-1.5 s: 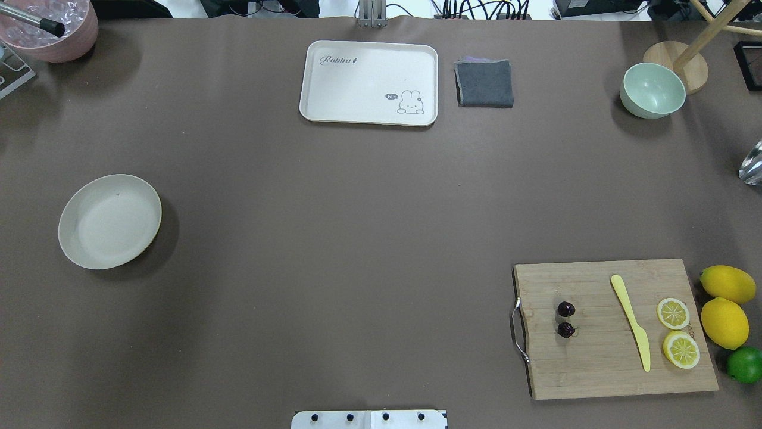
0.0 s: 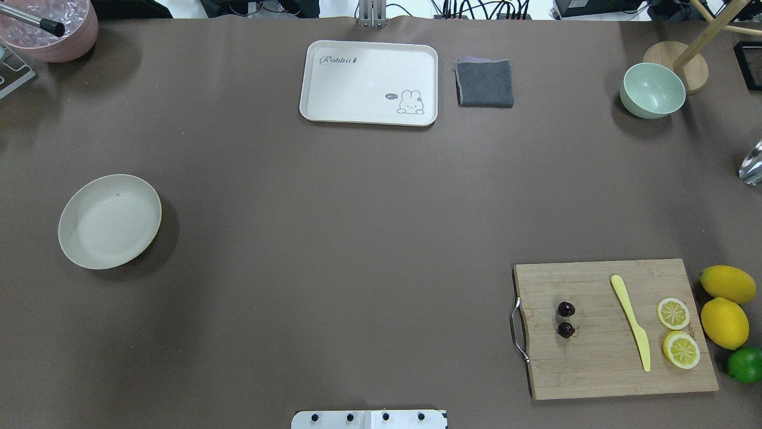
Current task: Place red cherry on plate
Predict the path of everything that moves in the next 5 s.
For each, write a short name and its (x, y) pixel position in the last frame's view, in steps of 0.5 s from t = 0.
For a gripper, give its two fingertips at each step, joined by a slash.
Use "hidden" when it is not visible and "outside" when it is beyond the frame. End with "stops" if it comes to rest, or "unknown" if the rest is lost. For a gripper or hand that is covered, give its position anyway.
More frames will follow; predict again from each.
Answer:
round cream plate: (109, 222) (109, 222) (109, 222) (109, 222) (109, 222) (109, 222) (109, 222) (115, 218) (132, 205) (149, 193) (202, 184)
robot's left gripper: outside outside outside outside outside (12, 205)/(43, 211) (54, 212)/(75, 214) (64, 216)/(77, 217) (71, 216)/(72, 216) (90, 201)/(91, 201) (141, 183)/(142, 183)
robot's right gripper: outside outside outside outside (694, 201)/(739, 202) (675, 207)/(720, 208) stops

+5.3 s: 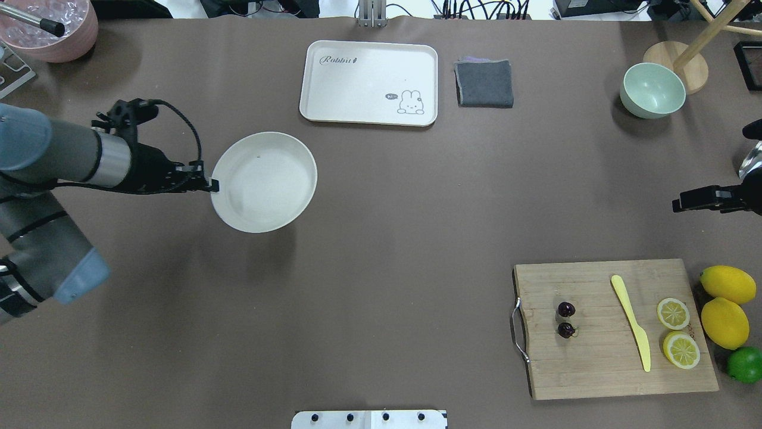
round cream plate: (264, 182) (349, 218) (367, 231) (373, 236) stops
pair of dark red cherries: (567, 319) (567, 319) (567, 319) (567, 319) (567, 319) (567, 319) (567, 319) (567, 319) (567, 319) (567, 319) (548, 314)
robot's left gripper: (214, 189)/(215, 188) (302, 223)/(303, 223) (317, 235)/(318, 235) (313, 231)/(325, 229) (240, 193)/(282, 188) (98, 137)/(151, 143) (21, 136)/(73, 144) (18, 135)/(68, 143) (21, 134)/(71, 142) (24, 136)/(70, 146) (27, 136)/(73, 146)
robot's right gripper: (675, 207)/(720, 207) (675, 207)/(720, 208) (675, 207)/(720, 208) (673, 205)/(717, 206) (633, 200)/(676, 206) (587, 245)/(633, 254) (569, 303)/(617, 309) (561, 322)/(606, 324) (566, 329)/(588, 330) (566, 330)/(585, 331) (571, 328)/(578, 328)

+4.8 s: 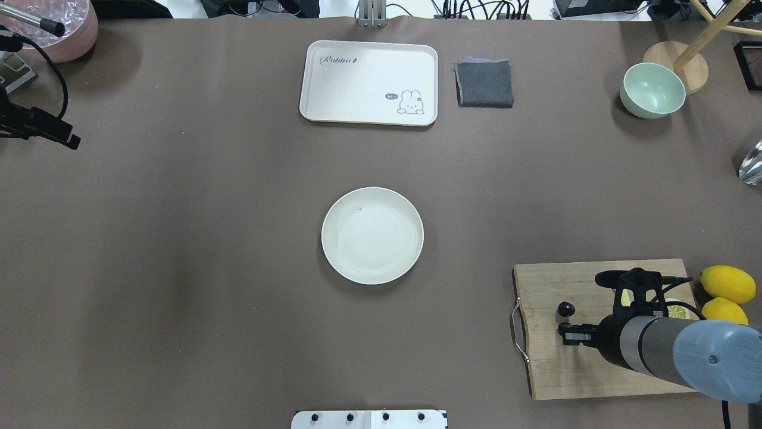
pair of dark red cherries: (567, 319) (527, 307) (487, 296) (455, 286) hidden hidden hidden hidden (354, 226) (348, 223) (348, 223)
robot's left gripper: (26, 136)/(72, 146) (26, 137)/(71, 148) (5, 149)/(50, 158) outside outside outside stops
robot's right gripper: (567, 330)/(583, 330) (567, 324)/(568, 324) (519, 307)/(520, 307) (452, 294)/(454, 294) (390, 281)/(391, 282) (357, 247)/(358, 247) (358, 232)/(359, 233) (354, 231)/(370, 236) (369, 214)/(414, 226) (501, 162)/(552, 167) (688, 146)/(745, 139)

